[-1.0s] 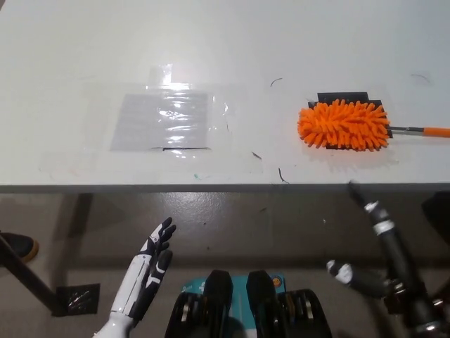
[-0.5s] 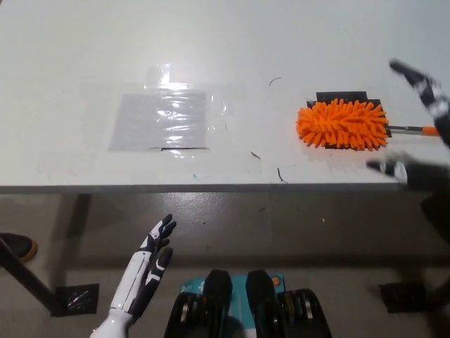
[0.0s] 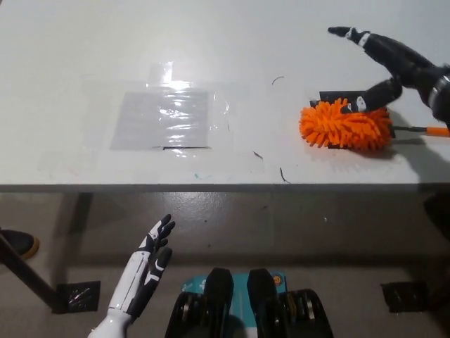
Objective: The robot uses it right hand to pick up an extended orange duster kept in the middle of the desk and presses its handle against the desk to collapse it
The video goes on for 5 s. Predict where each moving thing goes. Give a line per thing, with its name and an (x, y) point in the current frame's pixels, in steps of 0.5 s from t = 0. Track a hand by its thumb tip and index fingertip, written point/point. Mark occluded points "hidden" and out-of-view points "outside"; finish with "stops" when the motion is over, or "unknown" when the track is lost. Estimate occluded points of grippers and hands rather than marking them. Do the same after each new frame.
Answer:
orange duster: (359, 126) (359, 126) (359, 126) (359, 126) (358, 112) (361, 79) hidden (350, 8) (356, 15) (366, 4) hidden
left hand: (168, 249)/(169, 215) (167, 249)/(169, 214) (167, 249)/(169, 215) (167, 249)/(169, 215) (167, 248)/(169, 214) (166, 246)/(167, 211) (165, 246)/(167, 211) (166, 246)/(168, 212) (167, 251)/(169, 217) (166, 258)/(168, 223) (167, 261)/(169, 224)
right hand: (342, 110)/(329, 30) (347, 130)/(324, 70) (346, 146)/(325, 89) (350, 141)/(334, 97) (351, 123)/(346, 88) (354, 89)/(355, 52) outside (329, 4)/(359, 0) (335, 15)/(370, 0) (348, 0)/(390, 0) outside

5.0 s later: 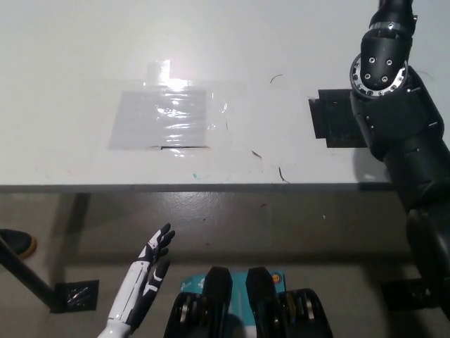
orange duster: hidden (363, 4) (358, 25) (336, 62) (343, 57) (344, 31) (330, 61) (330, 104) stops
left hand: (167, 261)/(169, 224) (167, 262)/(169, 225) (167, 260)/(169, 225) (166, 260)/(168, 224) (162, 257)/(165, 222) (161, 256)/(164, 220) (161, 256)/(163, 220) (161, 256)/(164, 220) (161, 256)/(164, 221) (162, 258)/(164, 223) (165, 252)/(167, 219)
right hand: outside outside (340, 19)/(386, 8) (316, 71)/(357, 46) (326, 69)/(362, 40) (334, 52)/(355, 11) (323, 82)/(324, 34) (319, 115)/(310, 59) (304, 94)/(295, 24) (288, 100)/(289, 17) (302, 183)/(314, 91)

